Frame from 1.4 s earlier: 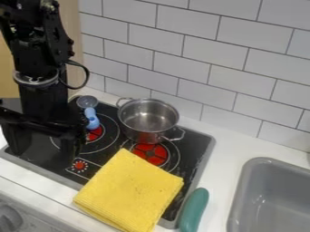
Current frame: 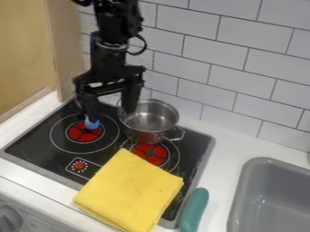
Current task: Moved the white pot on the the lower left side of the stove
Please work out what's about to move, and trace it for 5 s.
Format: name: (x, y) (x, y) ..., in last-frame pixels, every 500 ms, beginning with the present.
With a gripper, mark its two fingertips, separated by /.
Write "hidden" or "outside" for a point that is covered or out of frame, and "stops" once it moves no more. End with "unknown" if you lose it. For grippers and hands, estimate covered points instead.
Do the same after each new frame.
silver metal pot: (149, 121) (149, 121) (149, 121) (152, 115) (154, 110) (133, 106) (87, 121) (56, 137) (47, 143) (43, 147) (42, 147)
black robot gripper: (92, 122)/(129, 114) (109, 136)/(142, 128) (123, 146)/(153, 132) (125, 136)/(145, 125) (127, 127)/(137, 119) (103, 123)/(111, 116) (51, 139)/(60, 132) (17, 158)/(28, 148) (10, 165)/(22, 155) (2, 169)/(18, 156) (0, 144)/(38, 137)

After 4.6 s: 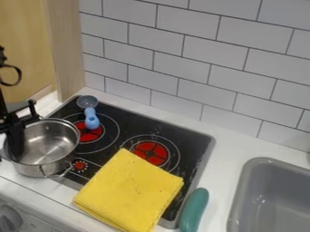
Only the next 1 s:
black robot gripper: (0, 170)/(17, 156) (0, 138)/(44, 133) (43, 126)/(89, 132)

